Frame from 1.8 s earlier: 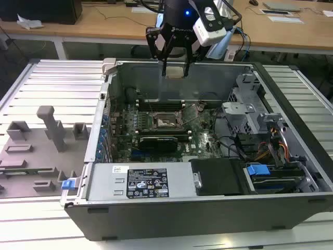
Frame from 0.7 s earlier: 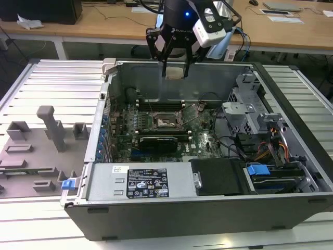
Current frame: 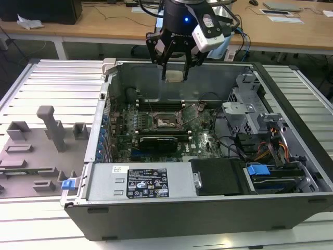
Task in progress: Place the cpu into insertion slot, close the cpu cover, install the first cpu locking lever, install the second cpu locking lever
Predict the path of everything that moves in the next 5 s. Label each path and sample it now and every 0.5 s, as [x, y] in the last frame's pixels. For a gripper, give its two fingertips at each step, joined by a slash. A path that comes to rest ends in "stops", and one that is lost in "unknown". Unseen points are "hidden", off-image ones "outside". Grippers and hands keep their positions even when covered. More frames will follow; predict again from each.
silver square CPU: [174, 77] [174, 79] [174, 81] [174, 83] [174, 84] [173, 86] [173, 89] [173, 90] stops
gripper: [183, 79]/[165, 79] [183, 82]/[165, 81] [183, 84]/[165, 84] [183, 86]/[165, 85] [182, 87]/[165, 86] [182, 88]/[165, 88] [182, 92]/[165, 91] [182, 93]/[165, 91] [183, 94]/[166, 91] stops

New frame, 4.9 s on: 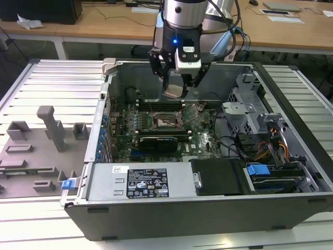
silver square CPU: [174, 92] [174, 92] [174, 93] [174, 95] [174, 96] [175, 98] [175, 99] [175, 100] [175, 102] stops
gripper: [183, 96]/[167, 91] [183, 98]/[168, 91] [183, 99]/[169, 92] [183, 101]/[170, 93] [183, 102]/[171, 93] [182, 104]/[171, 94] [182, 105]/[172, 95] [181, 107]/[173, 96] [180, 109]/[174, 98] [179, 110]/[175, 99] [178, 112]/[176, 100]

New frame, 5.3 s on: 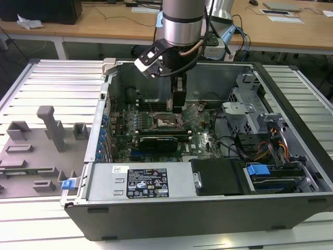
silver square CPU: [175, 105] [175, 107] [174, 110] [172, 113] [171, 114] [170, 115] [169, 116] stops
gripper: [177, 112]/[177, 101] [176, 116]/[176, 104] [174, 118]/[174, 107] [172, 120]/[172, 109] [172, 122]/[171, 111] [171, 122]/[170, 111] [170, 122]/[169, 111] [169, 124]/[168, 113] stops

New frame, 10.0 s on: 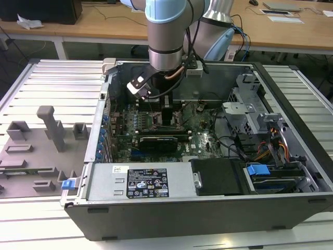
gripper: [167, 124]/[166, 112] [167, 124]/[166, 112] [167, 122]/[166, 116] [167, 119]/[167, 118] [167, 119]/[167, 118] [164, 119]/[164, 119] [164, 120]/[164, 120] [164, 120]/[164, 120] [164, 119]/[164, 119] [162, 119]/[162, 119] [162, 120]/[162, 120]

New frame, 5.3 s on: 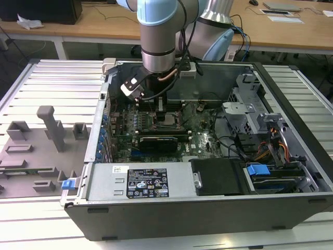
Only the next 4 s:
gripper: [162, 120]/[162, 120] [162, 119]/[162, 119] [163, 119]/[163, 119] [167, 120]/[167, 120] [167, 120]/[167, 120] [167, 119]/[167, 119] [168, 116]/[168, 116] [168, 113]/[168, 113] [169, 110]/[169, 110]

